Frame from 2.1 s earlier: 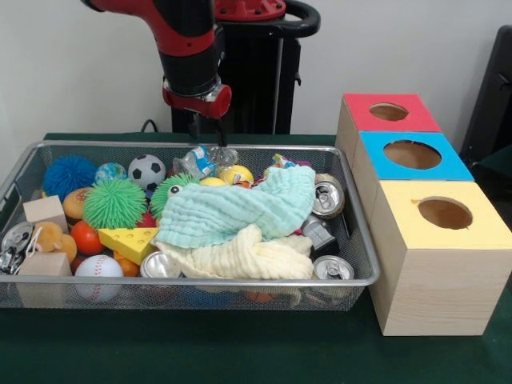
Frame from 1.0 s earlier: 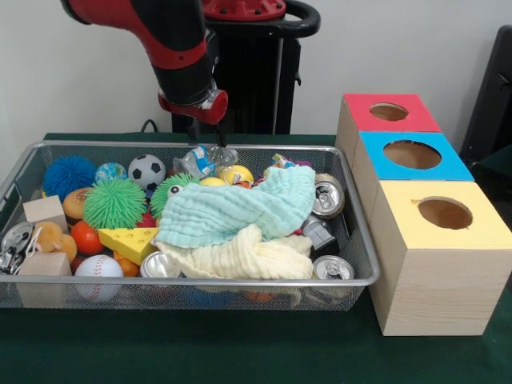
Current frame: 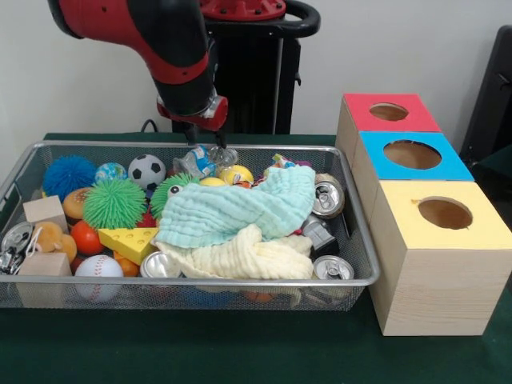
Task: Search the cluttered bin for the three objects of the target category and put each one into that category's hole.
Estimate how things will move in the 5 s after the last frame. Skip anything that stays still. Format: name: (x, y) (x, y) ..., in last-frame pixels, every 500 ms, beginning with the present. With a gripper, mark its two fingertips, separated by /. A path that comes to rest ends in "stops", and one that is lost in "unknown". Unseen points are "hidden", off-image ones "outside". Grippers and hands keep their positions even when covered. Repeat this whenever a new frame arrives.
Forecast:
gripper: (214, 146)/(192, 140) (212, 149)/(189, 143) (212, 149)/(189, 143) (211, 149)/(189, 143) (212, 149)/(189, 142) (210, 154)/(189, 146) (219, 153)/(197, 144) (218, 160)/(196, 150) (207, 168)/(186, 158) (199, 186)/(178, 175) (194, 193)/(173, 181)

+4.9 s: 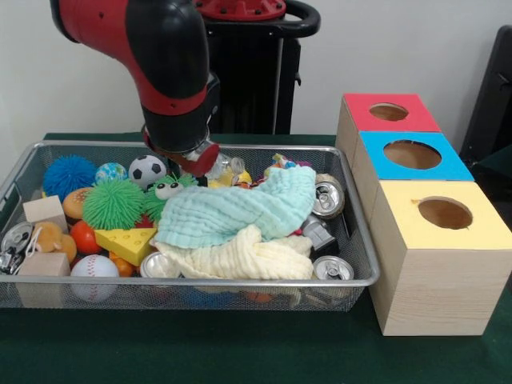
gripper: (196, 193)/(175, 181) (182, 186)/(161, 174) (156, 154)/(137, 141) (157, 151)/(136, 139) (124, 206)/(102, 193) (115, 214)/(91, 203) (133, 206)/(110, 196) (145, 199)/(121, 191) (144, 153)/(122, 148) (171, 128)/(147, 126) (238, 115)/(214, 117)

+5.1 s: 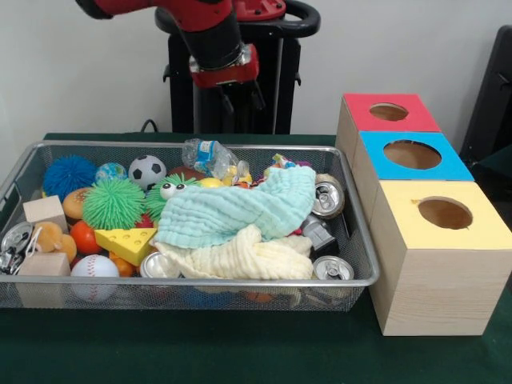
gripper: (261, 104)/(238, 108) (276, 88)/(253, 94) (252, 67)/(227, 71) (233, 75)/(207, 78) (233, 103)/(209, 107) (240, 127)/(217, 132) (223, 126)/(198, 129) (198, 127)/(171, 129) (209, 145)/(181, 147) (238, 167)/(213, 172) (241, 172)/(215, 177)

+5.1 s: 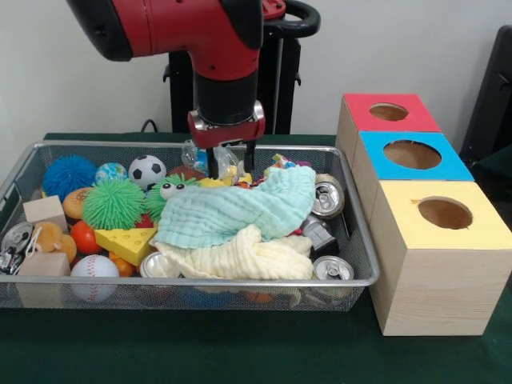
crushed clear plastic bottle with blue label: (213, 160) (205, 156) (213, 152) (230, 152) (234, 156) (210, 160) (202, 161) (206, 160) (207, 159) (203, 162) (203, 162)
gripper: (241, 172)/(215, 177) (235, 160)/(210, 166) (253, 145)/(229, 152) (285, 150)/(263, 159) (283, 150)/(261, 159) (249, 149)/(224, 156) (238, 143)/(214, 151) (263, 147)/(241, 155) (262, 147)/(240, 155) (240, 145)/(217, 153) (237, 143)/(215, 151)

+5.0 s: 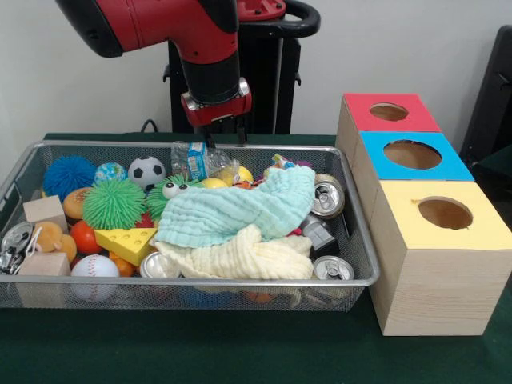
crushed clear plastic bottle with blue label: (203, 162) (201, 162) (194, 164) (194, 164) (194, 164) (192, 165) (195, 165) (205, 165) (208, 164) (216, 162) (231, 160)
gripper: (237, 143)/(215, 151) (238, 142)/(215, 149) (229, 135)/(205, 141) (217, 131)/(193, 135) (191, 139)/(166, 143) (167, 157)/(140, 159) (178, 166)/(152, 168) (198, 165)/(172, 168) (201, 160)/(175, 164) (207, 156)/(182, 160) (216, 165)/(205, 167)

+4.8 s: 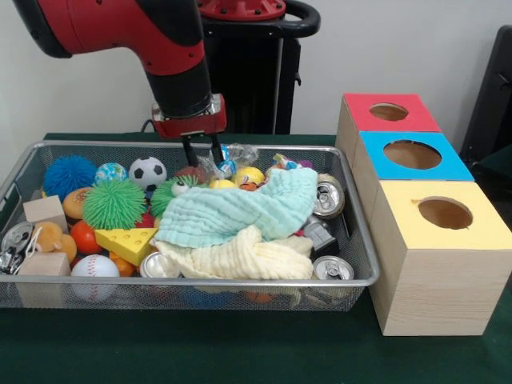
crushed clear plastic bottle with blue label: (226, 160) (241, 158) (242, 157) (255, 139) (260, 123) (279, 111) (325, 99) (375, 88) (393, 88) (399, 93) (410, 101)
gripper: (214, 163)/(197, 166) (224, 165)/(214, 167) (226, 162)/(216, 163) (238, 145)/(228, 147) (241, 127)/(230, 128) (257, 118)/(246, 119) (309, 104)/(298, 105) (356, 94)/(345, 94) (373, 93)/(361, 92) (375, 99)/(364, 99) (387, 107)/(376, 106)

